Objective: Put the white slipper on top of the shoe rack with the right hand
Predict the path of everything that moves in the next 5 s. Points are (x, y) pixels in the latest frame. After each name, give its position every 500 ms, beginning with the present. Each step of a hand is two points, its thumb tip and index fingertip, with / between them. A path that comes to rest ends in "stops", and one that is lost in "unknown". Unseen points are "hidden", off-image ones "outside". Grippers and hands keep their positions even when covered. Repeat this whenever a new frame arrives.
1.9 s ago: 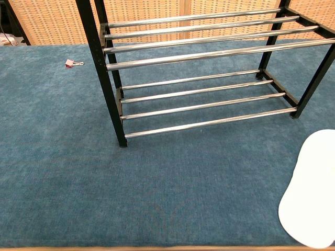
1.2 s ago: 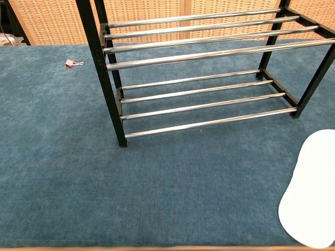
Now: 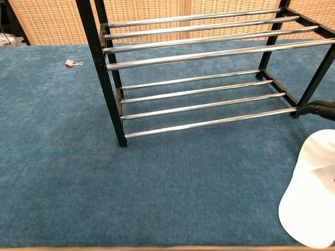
white slipper: (319, 188) (319, 188) (330, 189) (333, 189) (334, 175) (329, 142) (314, 133) (313, 126) (326, 117) (332, 78) (331, 32)
right robot hand: (334, 180)/(296, 112) (334, 177)/(305, 112) (334, 170)/(327, 112) (334, 159)/(321, 129) (334, 146)/(328, 136) (317, 110)/(310, 119) (294, 98)/(286, 112) (295, 91)/(288, 106) (314, 87)/(306, 105) (328, 47)/(324, 61) (334, 6)/(334, 14)

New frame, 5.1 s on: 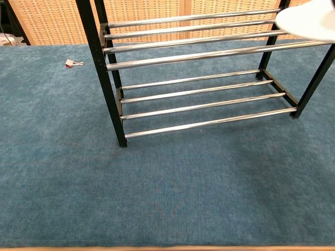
white slipper: (330, 24) (299, 32) (293, 29) (283, 17) (277, 5) (266, 1) (255, 1) (251, 11) (247, 24) stops
right robot hand: (334, 0)/(334, 6) (287, 0)/(276, 24) (272, 0)/(264, 23) (260, 0)/(253, 13) (254, 0)/(248, 1) (250, 0)/(244, 0) (243, 0)/(237, 0) (244, 4)/(238, 0) (249, 13)/(250, 0) (266, 19)/(277, 0) (292, 15)/(309, 0)

